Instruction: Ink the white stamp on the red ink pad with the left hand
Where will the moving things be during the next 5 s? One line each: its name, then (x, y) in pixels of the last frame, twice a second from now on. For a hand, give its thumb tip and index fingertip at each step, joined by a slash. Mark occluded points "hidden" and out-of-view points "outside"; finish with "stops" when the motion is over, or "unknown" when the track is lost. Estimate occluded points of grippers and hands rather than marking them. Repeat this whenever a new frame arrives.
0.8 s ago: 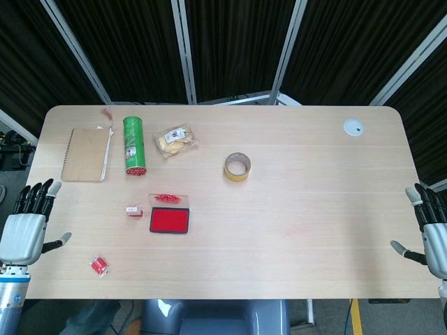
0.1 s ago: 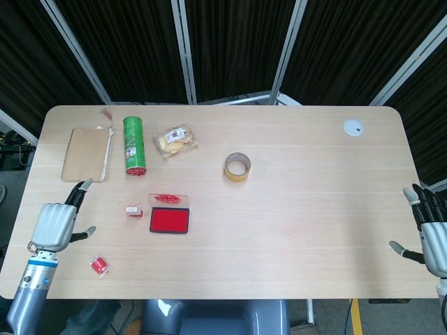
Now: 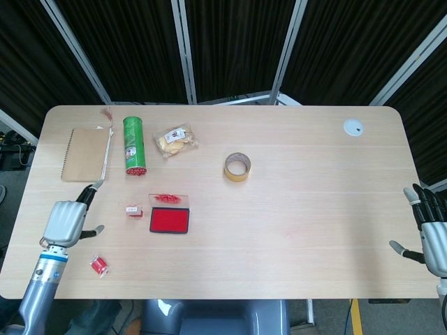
white stamp with red base: (134, 211) (134, 211) (134, 211) (134, 211) (134, 211) (135, 210) (145, 214) (156, 218) (161, 219) stops
left robot hand: (103, 226)/(102, 181) (119, 221)/(118, 198) (124, 214)/(124, 198) (128, 214)/(129, 201) (131, 213)/(132, 203) (133, 212)/(133, 205) (143, 218)/(143, 209) (155, 222)/(154, 213) (160, 222)/(159, 213) (161, 221)/(161, 212) (163, 220)/(163, 212)

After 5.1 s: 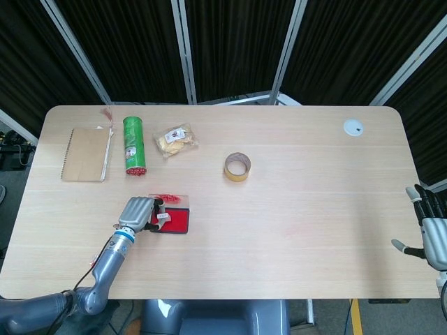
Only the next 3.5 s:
white stamp with red base: (164, 217) (162, 214) (133, 212) (128, 218) (129, 221) (128, 222) stops
left robot hand: (163, 220)/(163, 211) (160, 217)/(160, 209) (130, 216)/(130, 208) (125, 221)/(125, 213) (125, 223)/(125, 215) stops

